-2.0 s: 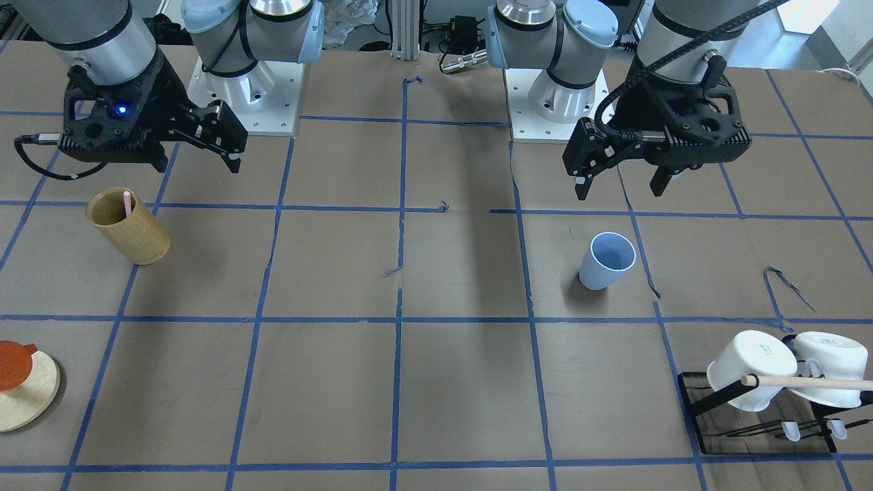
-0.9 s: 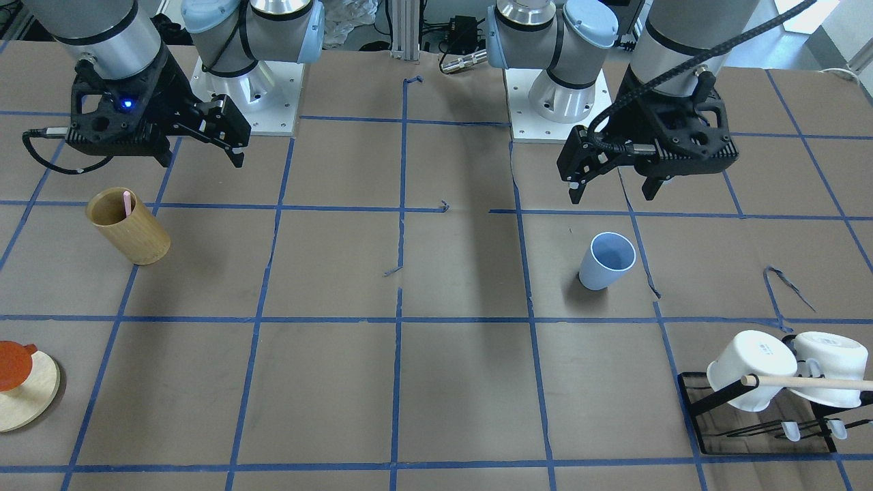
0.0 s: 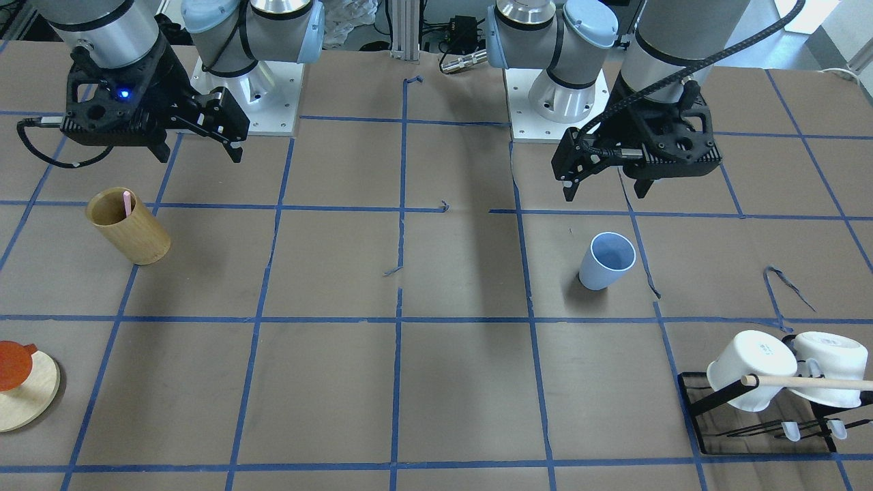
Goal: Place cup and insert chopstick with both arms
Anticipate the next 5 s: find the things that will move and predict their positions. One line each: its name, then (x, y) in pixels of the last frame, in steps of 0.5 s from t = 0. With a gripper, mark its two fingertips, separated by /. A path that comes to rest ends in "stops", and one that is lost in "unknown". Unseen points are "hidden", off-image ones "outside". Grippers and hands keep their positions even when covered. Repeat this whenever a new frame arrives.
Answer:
light blue cup: (606, 261) (606, 261) (606, 261) (606, 261) (606, 261) (606, 261) (606, 261) (606, 261) (606, 261) (575, 261) (533, 261)
robot's left gripper: (635, 193)/(570, 197) (633, 194)/(569, 198) (633, 194)/(569, 197) (633, 194)/(569, 197) (634, 192)/(570, 196) (656, 199)/(592, 198) (697, 231)/(644, 233) (683, 247)/(634, 250) (664, 249)/(620, 251) (641, 257)/(626, 258) (616, 257)/(613, 257)
robot's right gripper: (237, 159)/(170, 158) (237, 159)/(171, 159) (238, 159)/(172, 158) (240, 159)/(175, 158) (236, 160)/(170, 158) (179, 169)/(111, 157) (123, 201)/(70, 179) (139, 231)/(100, 201) (132, 244)/(102, 209) (134, 242)/(112, 203) (142, 221)/(126, 191)

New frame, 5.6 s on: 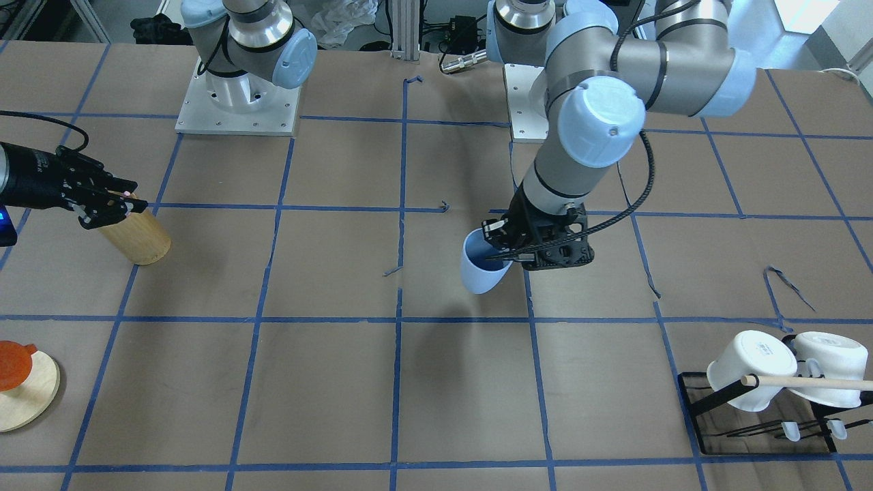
light blue cup: (484, 261) (436, 281) (409, 291) (404, 294) stops
pink chopstick: (130, 221) (130, 221) (117, 225) (103, 222) (100, 205) (94, 177) (146, 176) (238, 198) (298, 220) (359, 243) (386, 254)
bamboo holder cup: (130, 226) (130, 226) (117, 247) (102, 268) stops
robot's left gripper: (509, 255)/(507, 255) (446, 274)/(443, 275) (435, 281)/(433, 282) (427, 283)/(424, 283) (436, 284)/(416, 287) (497, 278)/(441, 283) (600, 244)/(538, 245) (609, 209)/(547, 210) (614, 205)/(552, 206) stops
robot's right gripper: (145, 208)/(133, 186) (141, 204)/(133, 188) (140, 194)/(138, 189) (123, 176)/(121, 171) (126, 159)/(124, 154) (117, 134)/(116, 129) (148, 121)/(148, 115) (253, 153)/(253, 147) (322, 191)/(323, 185) (379, 210)/(379, 204) (398, 213)/(398, 207)

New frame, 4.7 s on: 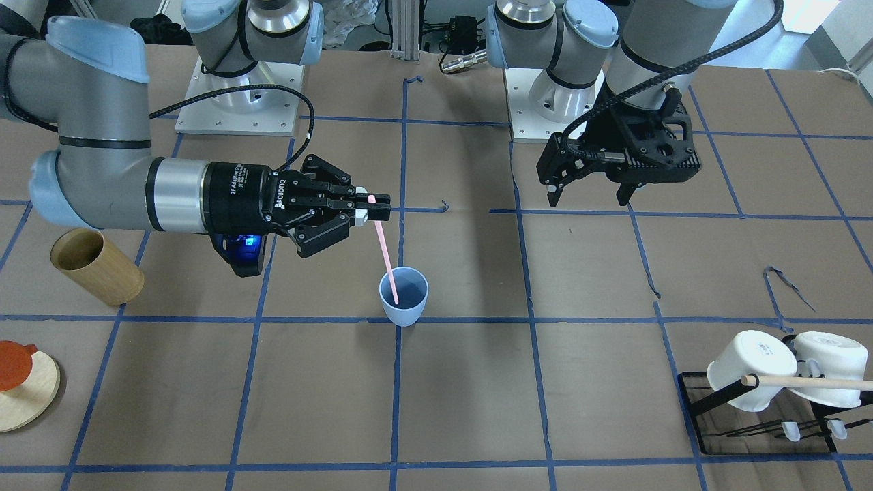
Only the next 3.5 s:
pink chopstick: (385, 252) (387, 256) (389, 259) (386, 285) (383, 300) stops
robot's right gripper: (390, 210)/(390, 205) (399, 219)/(398, 214) (397, 221)/(397, 215) (398, 223)/(397, 213) (393, 242)/(388, 195) (347, 256)/(333, 207) (287, 250)/(256, 213) (220, 204)/(157, 191)

